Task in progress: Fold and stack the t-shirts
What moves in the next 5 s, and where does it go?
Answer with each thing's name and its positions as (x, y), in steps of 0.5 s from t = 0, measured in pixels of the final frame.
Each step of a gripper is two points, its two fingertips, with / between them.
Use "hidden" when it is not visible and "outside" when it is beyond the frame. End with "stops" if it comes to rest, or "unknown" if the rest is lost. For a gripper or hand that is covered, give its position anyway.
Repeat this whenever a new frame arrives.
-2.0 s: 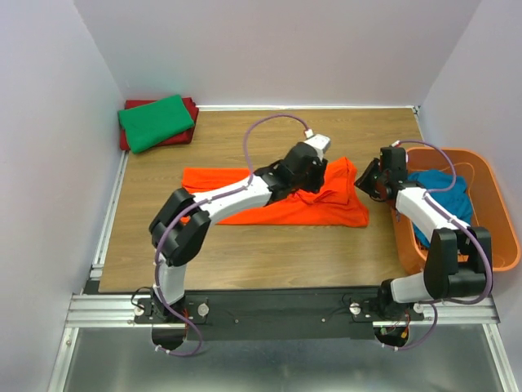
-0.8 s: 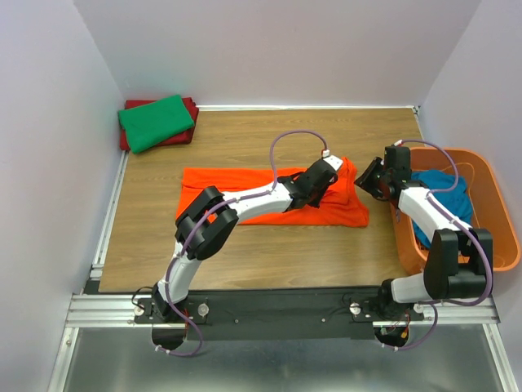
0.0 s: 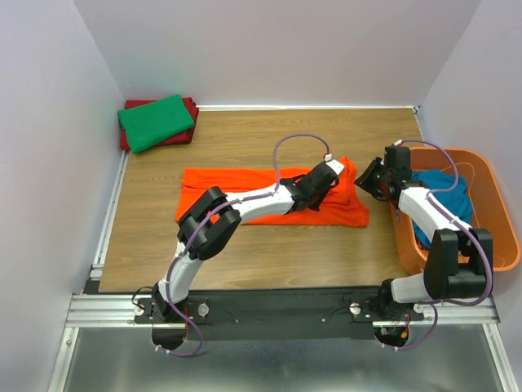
robot's left gripper: (313, 199)/(315, 200) (305, 202)/(305, 202) (302, 200)/(302, 200) (302, 201)/(302, 201) (303, 201)/(303, 201) (302, 200)/(302, 200) (301, 200)/(301, 200) (302, 200)/(302, 200) (294, 200)/(297, 201) (250, 165)/(253, 165) (202, 170)/(204, 169)
robot's right gripper: (356, 182)/(361, 186) (356, 182)/(361, 186) (351, 186)/(356, 189) (337, 179)/(342, 182) (332, 183)/(336, 185) (337, 184)/(337, 184) (340, 198)/(340, 198) (343, 208)/(343, 208) (345, 200)/(348, 202) (321, 191)/(325, 193) (322, 210)/(326, 211)

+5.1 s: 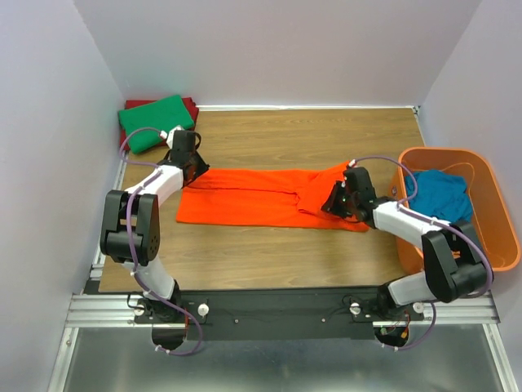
robot's left gripper: (202, 169)/(204, 168) (194, 177)/(198, 174) (187, 181)/(191, 177) (186, 182)/(190, 179) (187, 182)/(188, 180) (188, 182)/(188, 182) (184, 179)/(184, 179) (182, 175)/(183, 174) (181, 180)/(185, 177) (183, 184)/(185, 182) (184, 183)/(184, 183)
robot's right gripper: (322, 207)/(326, 208) (297, 175)/(305, 176) (281, 180)/(290, 179) (274, 189)/(283, 187) (274, 189)/(279, 188) (277, 189)/(278, 189) (280, 187)/(280, 187) (281, 191)/(282, 191) (277, 190)/(280, 189) (274, 190)/(277, 189) (275, 190)/(275, 190)

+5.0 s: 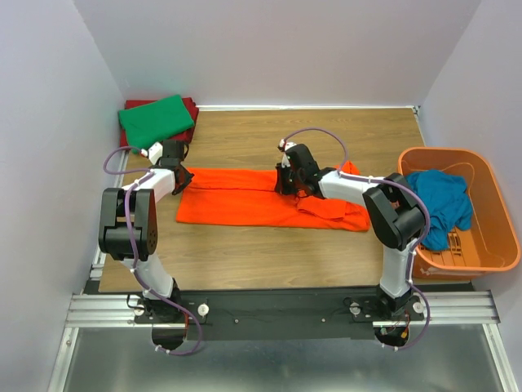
robot's left gripper: (184, 183)/(184, 183) (183, 179)/(183, 179) (192, 166)/(193, 165) (195, 166)/(196, 165) (197, 168)/(197, 167) (212, 159)/(212, 159) (222, 177)/(222, 177) (218, 185)/(218, 185) (212, 191)/(212, 191) (195, 187)/(195, 187) (189, 192)/(189, 192)

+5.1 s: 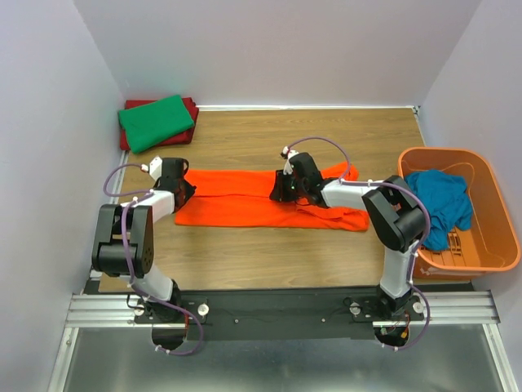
orange t-shirt: (272, 198) (272, 198) (272, 198) (268, 196) (267, 195) (268, 194) (269, 194) (276, 194) (281, 193) stops
robot's left gripper: (188, 191)/(189, 191) (209, 167)/(212, 165) (239, 193)/(239, 193) (241, 202)/(241, 202) (278, 212)/(278, 212) (268, 191)/(268, 191) (246, 212)/(246, 212) (271, 234)/(271, 234) (271, 210)/(272, 209) (255, 231)/(255, 231) (260, 244)/(260, 244)
robot's right gripper: (271, 197)/(275, 196) (290, 172)/(312, 179) (322, 195)/(342, 211) (317, 175)/(337, 187) (285, 139)/(305, 143) (280, 139)/(300, 139) (279, 159)/(300, 160) (278, 154)/(299, 154) (287, 150)/(310, 150) (287, 206)/(306, 207) (279, 232)/(287, 232)

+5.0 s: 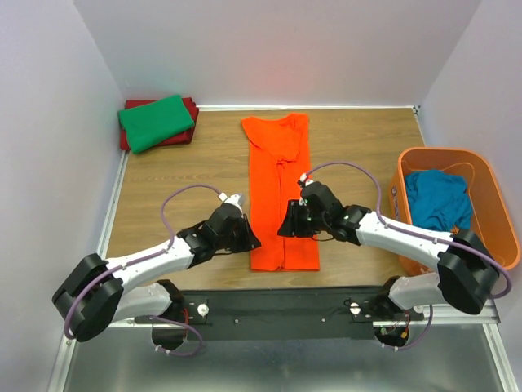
orange t-shirt: (281, 193) (281, 193) (281, 194) (281, 194) (281, 194) (281, 194) (281, 194) (281, 194) (281, 193) (281, 182) (280, 172)
robot's left gripper: (260, 244)/(260, 244) (258, 263)/(258, 263) (258, 264)/(258, 264) (252, 254)/(259, 253) (246, 264)/(256, 263) (248, 267)/(255, 267) (249, 268)/(255, 267) (252, 270)/(257, 269) (256, 267)/(256, 267) (262, 218)/(262, 218) (268, 187)/(268, 187)
robot's right gripper: (279, 232)/(287, 232) (276, 254)/(282, 254) (285, 268)/(286, 268) (289, 255)/(298, 256) (311, 262)/(323, 265) (317, 264)/(328, 269) (313, 269)/(320, 273) (312, 268)/(318, 272) (314, 267)/(314, 267) (303, 239)/(303, 239) (302, 198)/(302, 198)

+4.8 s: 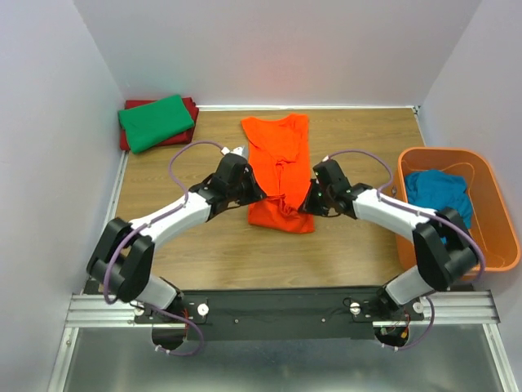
orange t-shirt: (280, 175) (280, 169) (280, 166) (280, 163) (280, 160) (279, 157) stops
robot's left gripper: (265, 195)/(265, 195) (265, 179)/(265, 179) (257, 170)/(257, 170) (256, 163)/(256, 163) (255, 159)/(255, 159) (253, 153)/(255, 152) (250, 141)/(250, 141) (273, 159)/(273, 159) (274, 156)/(274, 156) (275, 155)/(275, 155) (271, 157)/(271, 157)
robot's right gripper: (300, 209)/(300, 209) (304, 184)/(304, 184) (303, 173)/(303, 173) (304, 167)/(304, 167) (303, 160)/(303, 160) (303, 154)/(311, 160) (299, 159)/(305, 161) (286, 168)/(290, 169) (290, 156)/(294, 157) (293, 147)/(297, 149) (302, 163)/(306, 165)

